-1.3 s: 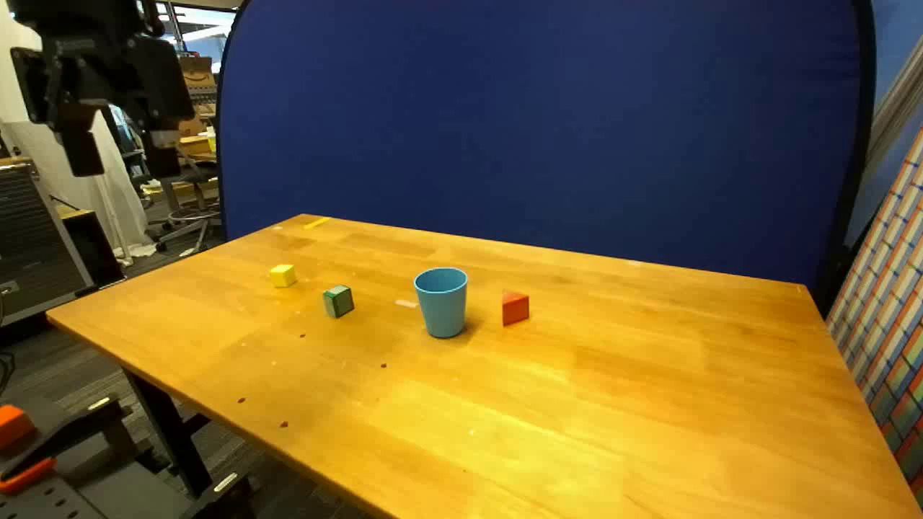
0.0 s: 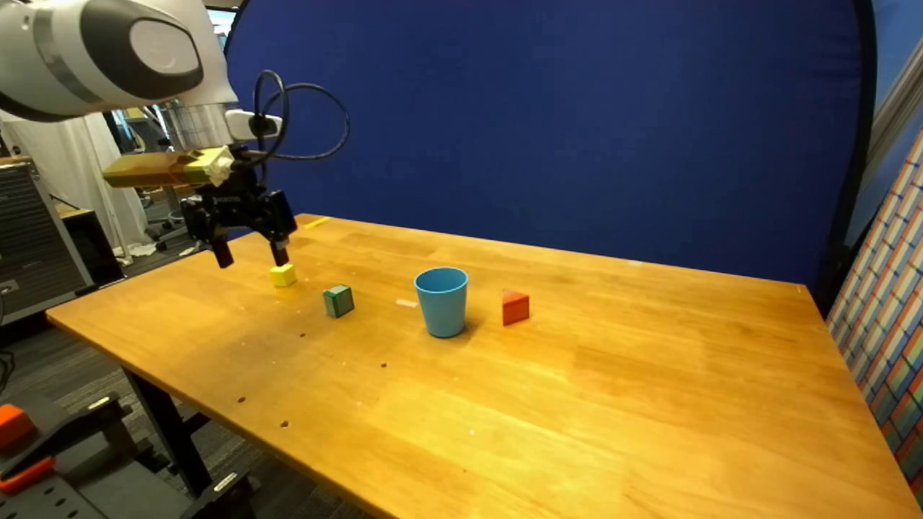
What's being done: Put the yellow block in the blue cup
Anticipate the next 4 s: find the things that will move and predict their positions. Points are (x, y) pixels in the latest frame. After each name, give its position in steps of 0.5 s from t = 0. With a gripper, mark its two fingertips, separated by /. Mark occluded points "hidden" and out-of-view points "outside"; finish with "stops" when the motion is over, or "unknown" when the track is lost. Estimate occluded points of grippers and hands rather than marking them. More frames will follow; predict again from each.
yellow block: (283, 275) (283, 275) (283, 275) (284, 275) (296, 270) (324, 247) (376, 228) hidden hidden
gripper: (282, 265)/(229, 267) (309, 284)/(264, 284) (312, 286)/(270, 284) (300, 278)/(276, 277) (312, 272)/(298, 272) (342, 249)/(328, 250) (397, 230)/(383, 234) (438, 244)/(424, 247) (457, 246)/(430, 250)

